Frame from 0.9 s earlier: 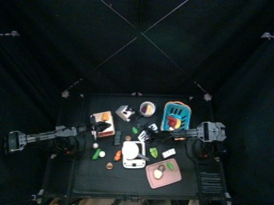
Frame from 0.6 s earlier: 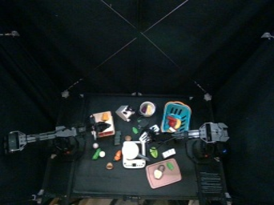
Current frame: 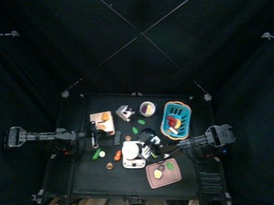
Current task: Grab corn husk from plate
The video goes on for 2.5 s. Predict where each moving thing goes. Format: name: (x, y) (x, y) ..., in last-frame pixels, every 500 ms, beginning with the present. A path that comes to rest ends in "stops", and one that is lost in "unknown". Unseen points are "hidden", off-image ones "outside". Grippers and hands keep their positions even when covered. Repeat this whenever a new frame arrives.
robot's right gripper: (144, 145) (144, 151) (159, 168) (170, 168) stops

